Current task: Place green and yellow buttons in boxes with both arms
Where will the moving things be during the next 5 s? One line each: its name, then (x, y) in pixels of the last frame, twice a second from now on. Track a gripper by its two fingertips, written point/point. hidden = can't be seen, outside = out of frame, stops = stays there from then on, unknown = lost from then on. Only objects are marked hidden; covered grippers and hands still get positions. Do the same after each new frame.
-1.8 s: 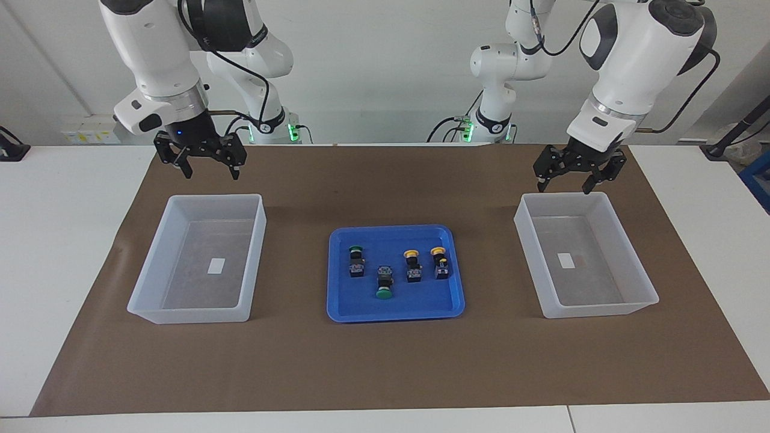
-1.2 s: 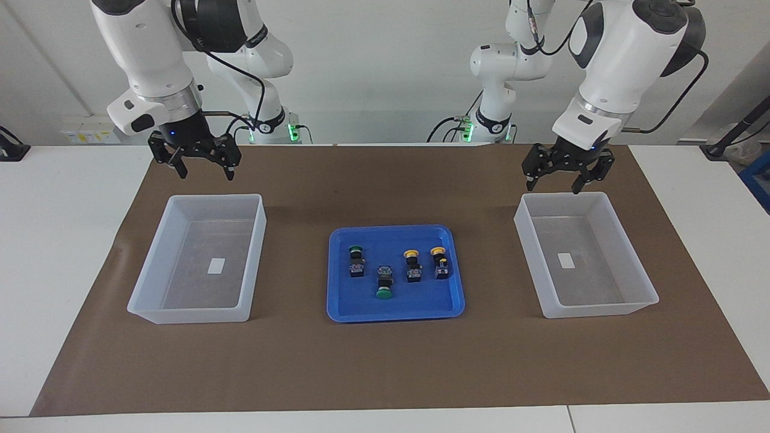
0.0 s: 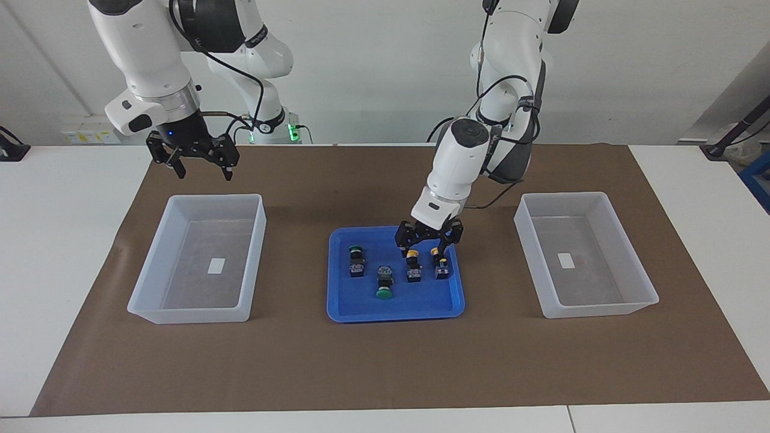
green button: (356, 261) (356, 261) (356, 261) (356, 261) (356, 261) (356, 261) (356, 261) (358, 261) (337, 255) (274, 241) (226, 236)
yellow button: (413, 266) (413, 266) (412, 266) (411, 267) (411, 269) (453, 272) (532, 278) (586, 277) (583, 270) (568, 267) (565, 267)
robot's left gripper: (404, 257)/(437, 254) (394, 266)/(425, 264) (396, 267)/(423, 266) (403, 269)/(414, 268) (404, 270)/(414, 269) (427, 271)/(438, 269) (527, 275)/(538, 272) (587, 273)/(599, 272) (573, 266)/(585, 266) (558, 266)/(570, 266) (560, 263)/(593, 263)
robot's right gripper: (184, 175)/(227, 177) (185, 176)/(228, 178) (201, 191)/(244, 191) (231, 213)/(273, 210) (283, 243)/(321, 239) (323, 259)/(358, 252) (341, 265)/(374, 258) (350, 267)/(367, 264) (340, 264)/(355, 262) (270, 240)/(287, 241) (210, 234)/(228, 235)

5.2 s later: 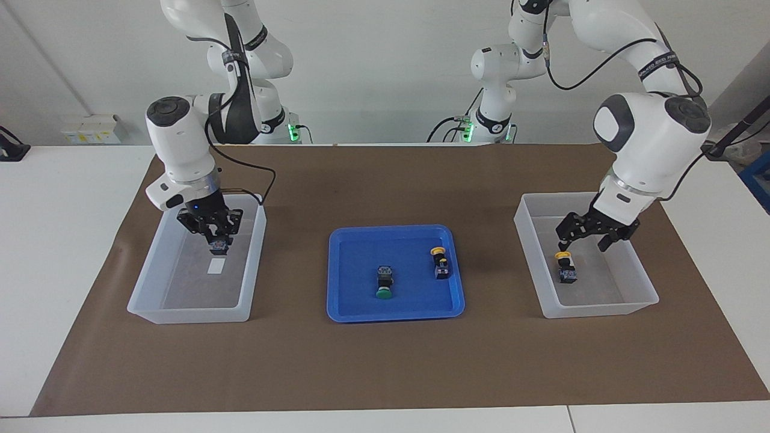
green button: (218, 239) (206, 253) (212, 258) stops
robot's left gripper: (565, 250)/(601, 249) (468, 238)/(505, 234) (431, 247)/(463, 244) (418, 249)/(446, 248) (412, 255)/(440, 254) (421, 266)/(448, 262) (419, 268)/(441, 261) (422, 271)/(436, 266) stops
robot's right gripper: (212, 242)/(229, 242) (200, 258)/(216, 258) (195, 260)/(224, 260) (175, 242)/(213, 242) (201, 234)/(242, 232) (267, 258)/(307, 254) (305, 278)/(345, 274) (334, 287)/(371, 285) (357, 293)/(391, 291) (366, 287)/(399, 284) (374, 289)/(389, 288)

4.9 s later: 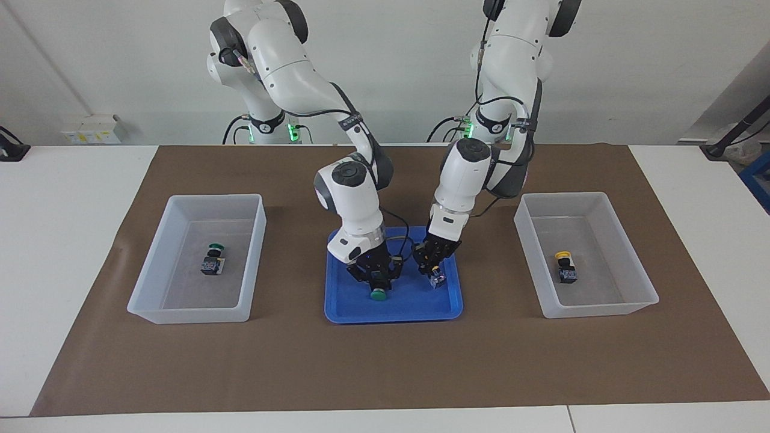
green button: (379, 284) (368, 282) (309, 269) (231, 259) (210, 251) (204, 247) (199, 243) (202, 247) stops
yellow button: (433, 272) (484, 276) (568, 276) (597, 274) (605, 277) (600, 278) stops
robot's left gripper: (423, 274)/(432, 271) (471, 276)/(481, 271) (556, 270)/(568, 268) (584, 268)/(597, 268) (596, 272)/(608, 273) (588, 276)/(599, 276) (580, 272)/(611, 273) (592, 236)/(631, 238) (545, 206)/(588, 207) (554, 170)/(599, 169) (563, 168)/(605, 170)
robot's right gripper: (373, 289)/(390, 288) (365, 288)/(381, 287) (307, 275)/(323, 275) (223, 265)/(240, 265) (202, 251)/(218, 251) (187, 243)/(202, 242) (193, 246)/(208, 246) (188, 246)/(213, 245) (162, 232)/(200, 231) (149, 193)/(192, 194) (167, 189)/(211, 190)

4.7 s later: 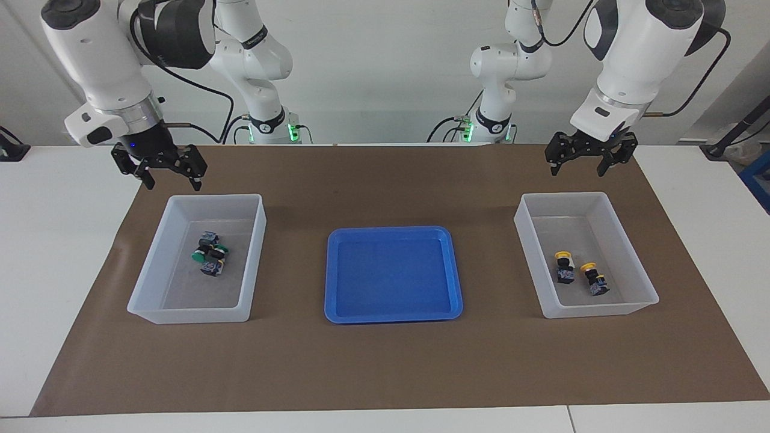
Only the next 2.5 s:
robot's left gripper: (557, 172)/(599, 172) (567, 164)/(609, 166) (579, 152)/(621, 154) (587, 146)/(631, 147) (576, 159)/(621, 161) (571, 168)/(615, 170)
robot's right gripper: (153, 186)/(197, 188) (173, 188)/(216, 189) (169, 181)/(213, 182) stops

